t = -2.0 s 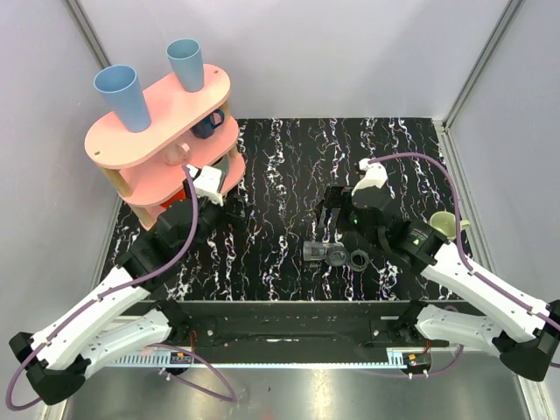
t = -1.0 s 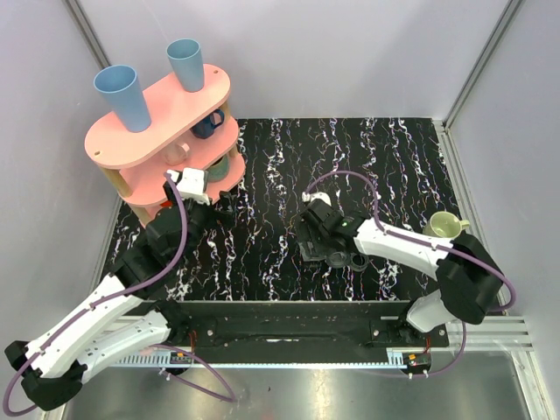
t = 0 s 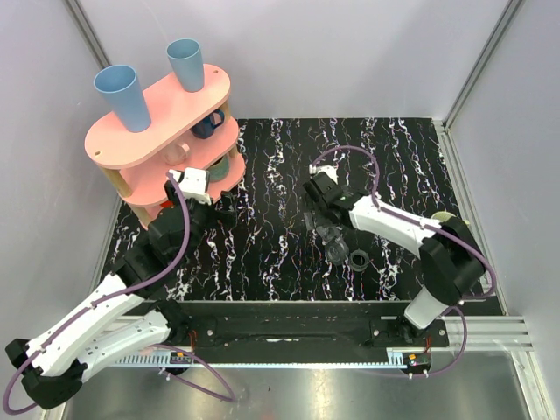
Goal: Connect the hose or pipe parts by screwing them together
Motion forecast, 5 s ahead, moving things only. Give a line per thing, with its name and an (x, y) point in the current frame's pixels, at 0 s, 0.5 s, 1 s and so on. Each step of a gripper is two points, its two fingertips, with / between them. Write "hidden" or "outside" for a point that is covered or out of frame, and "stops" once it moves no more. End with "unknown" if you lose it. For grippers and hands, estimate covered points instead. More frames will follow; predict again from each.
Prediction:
grey threaded ring fitting: (359, 260) (359, 260) (359, 260) (359, 261) (358, 265) (358, 265) (357, 262) (316, 239) (277, 233) (263, 248) (263, 248)
left gripper: (231, 225)/(235, 202) (232, 225)/(235, 202) (232, 225)/(235, 202) (232, 225)/(236, 202) (233, 226)/(236, 203) (233, 226)/(236, 203) (233, 226)/(236, 203) (222, 237)/(226, 213) (214, 251)/(220, 226) (218, 261)/(224, 237) (259, 256)/(265, 232)
right gripper: (309, 227)/(328, 228) (325, 229)/(342, 232) (347, 235)/(364, 244) (352, 247)/(372, 256) (354, 251)/(374, 261) (354, 259)/(372, 267) (352, 259)/(368, 266) (316, 235)/(326, 244) (280, 227)/(287, 237) (268, 240)/(276, 247) (298, 231)/(309, 239)

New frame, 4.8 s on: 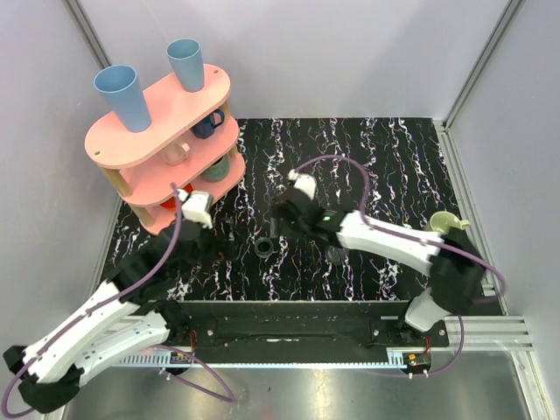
clear elbow pipe: (333, 242) (333, 242) (333, 242) (333, 242) (335, 244) (333, 246) (315, 248) (299, 255) (298, 261) stops
left gripper: (234, 258)/(239, 234) (300, 254)/(306, 231) (331, 257)/(341, 234) (334, 262)/(346, 239) (332, 265)/(345, 247) (326, 255)/(339, 244) (306, 255)/(316, 246) (290, 263)/(295, 252) (288, 267)/(291, 255) stops
right gripper: (272, 234)/(286, 237) (338, 225)/(344, 242) (369, 221)/(372, 246) (372, 221)/(374, 247) (371, 222)/(373, 247) (346, 213)/(354, 240) (324, 211)/(326, 248) (307, 222)/(302, 264) (295, 232)/(292, 271) (293, 234)/(290, 272) (292, 237)/(290, 272)

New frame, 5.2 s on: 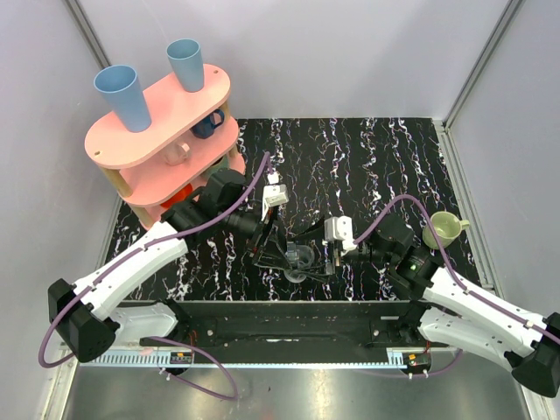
clear elbow pipe: (297, 262) (295, 262) (293, 257) (295, 254) (294, 254) (293, 254) (292, 255) (304, 250) (316, 242) stops
left gripper: (288, 268)/(291, 255) (287, 268)/(290, 256) (285, 264)/(288, 252) (287, 261)/(289, 249) (287, 261)/(289, 249) (286, 261)/(289, 249) (286, 261)/(289, 249) (266, 241)/(279, 232) (260, 238)/(272, 236) (261, 247)/(276, 248) (256, 246)/(273, 248)
right gripper: (291, 238)/(290, 271) (292, 240)/(291, 269) (291, 236)/(291, 265) (291, 233)/(291, 264) (291, 233)/(291, 264) (291, 234)/(291, 264) (292, 234)/(292, 263) (304, 229)/(302, 258) (321, 223)/(316, 254) (327, 223)/(320, 254) (327, 223)/(320, 254)

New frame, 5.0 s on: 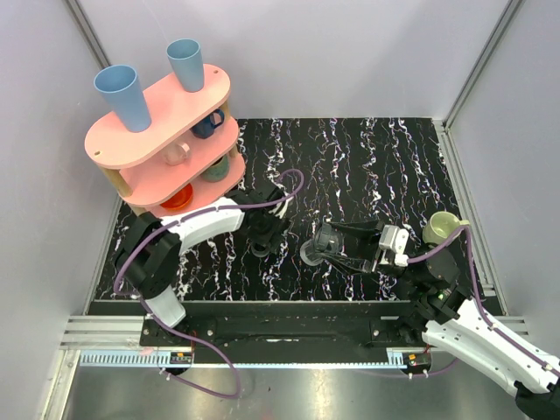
clear elbow pipe: (320, 243) (320, 243) (320, 243) (320, 243) (320, 243) (320, 244) (310, 249) (300, 253) (291, 248) (287, 242) (290, 238)
grey threaded ring fitting: (261, 248) (261, 248) (261, 248) (261, 248) (261, 248) (261, 247) (265, 237) (267, 223) (266, 226) (274, 225) (275, 223)
left gripper: (256, 246)/(273, 248) (255, 244)/(270, 248) (255, 243)/(269, 247) (255, 244)/(269, 248) (255, 244)/(269, 248) (255, 244)/(269, 247) (259, 237)/(271, 236) (266, 231)/(266, 217) (265, 233)/(264, 219) (273, 232)/(270, 217) (275, 231)/(271, 216)
right gripper: (327, 223)/(320, 254) (327, 223)/(320, 254) (327, 223)/(320, 254) (328, 223)/(321, 254) (328, 223)/(321, 254) (328, 224)/(320, 254) (314, 228)/(309, 258) (306, 229)/(304, 257) (298, 221)/(298, 248) (291, 213)/(293, 237) (290, 210)/(292, 233)

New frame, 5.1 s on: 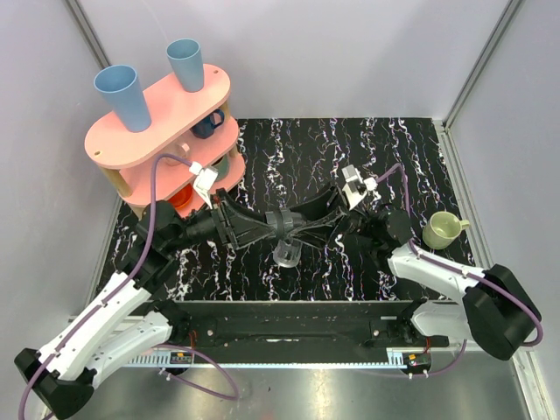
clear elbow pipe: (291, 237) (288, 230) (290, 233) (289, 237) (291, 246) (294, 247) (298, 236) (299, 227) (298, 227) stops
left gripper: (275, 231)/(271, 216) (275, 223)/(273, 207) (276, 227)/(273, 209) (277, 235)/(274, 214) (279, 247)/(275, 222) (279, 247)/(275, 222) (279, 236)/(269, 214) (278, 229)/(266, 209) (278, 229)/(265, 209) (275, 232)/(262, 212) (269, 244)/(251, 213)
right gripper: (290, 210)/(292, 233) (291, 203)/(291, 224) (291, 206)/(292, 225) (292, 212)/(293, 230) (292, 221)/(293, 238) (292, 222)/(291, 236) (290, 214)/(288, 222) (288, 205)/(286, 213) stops

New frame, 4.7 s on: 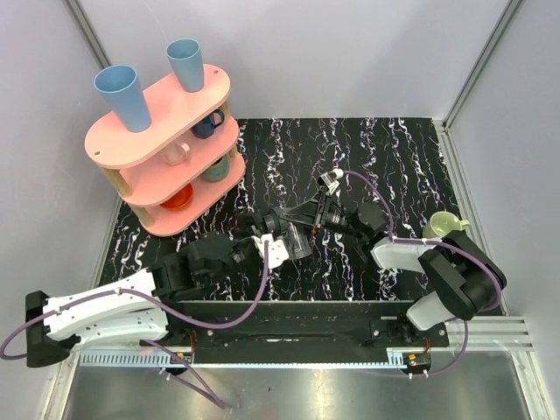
clear elbow pipe: (296, 232) (297, 229) (309, 228) (316, 229) (318, 230) (316, 229) (311, 231) (307, 235) (304, 237) (304, 232) (315, 229)
grey threaded ring fitting: (272, 221) (274, 218) (287, 220) (296, 223) (298, 225) (298, 224) (296, 221) (292, 220) (287, 220) (291, 219) (297, 225)
left gripper: (272, 234)/(257, 213) (266, 253)/(246, 213) (265, 221)/(263, 204) (280, 216)/(282, 208) (294, 224)/(294, 217) (296, 227)/(296, 219) (296, 229)/(294, 220) (291, 232)/(285, 219) (280, 248)/(271, 212) (270, 249)/(254, 212) (281, 236)/(276, 222)
right gripper: (284, 210)/(283, 218) (288, 208)/(287, 216) (305, 207)/(303, 227) (313, 210)/(312, 237) (315, 211)/(314, 241) (315, 210)/(313, 238) (313, 210)/(310, 232) (308, 213)/(306, 225) (304, 216)/(302, 224) (309, 211)/(306, 228) (316, 214)/(311, 241)

